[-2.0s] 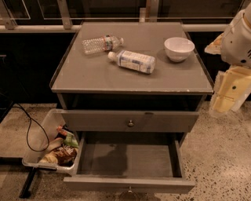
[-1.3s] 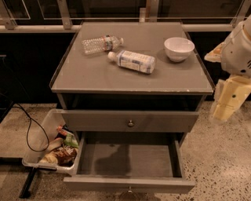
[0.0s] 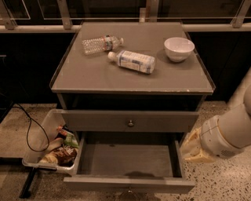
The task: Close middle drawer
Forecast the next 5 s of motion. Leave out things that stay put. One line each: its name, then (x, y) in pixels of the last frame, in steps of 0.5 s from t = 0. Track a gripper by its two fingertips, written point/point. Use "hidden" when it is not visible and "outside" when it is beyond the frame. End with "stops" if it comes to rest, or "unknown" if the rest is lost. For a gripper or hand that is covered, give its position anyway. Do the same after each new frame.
robot gripper with yellow fingers: (181, 150)/(183, 158) (180, 153)/(181, 159) (172, 162)/(173, 166) (169, 166)/(169, 169) (167, 172)/(168, 175) (167, 179)/(167, 182) (164, 187)/(164, 190) (158, 190)/(158, 194) (156, 192)/(156, 195) (156, 190)/(156, 197) (157, 187)/(156, 199)

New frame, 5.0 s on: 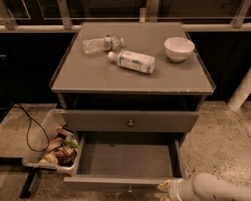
gray drawer with metal knob: (129, 163) (130, 157) (130, 151) (130, 149) (130, 142) stops
robot gripper with yellow fingers: (157, 187)/(156, 199) (155, 183)/(154, 199) (153, 178)/(152, 198) (149, 168)/(148, 172) (148, 155)/(148, 158) (149, 157)/(149, 160) (150, 166)/(149, 169) (149, 165)/(149, 167) (149, 160)/(149, 163) (150, 159)/(148, 166) (151, 157)/(147, 169)

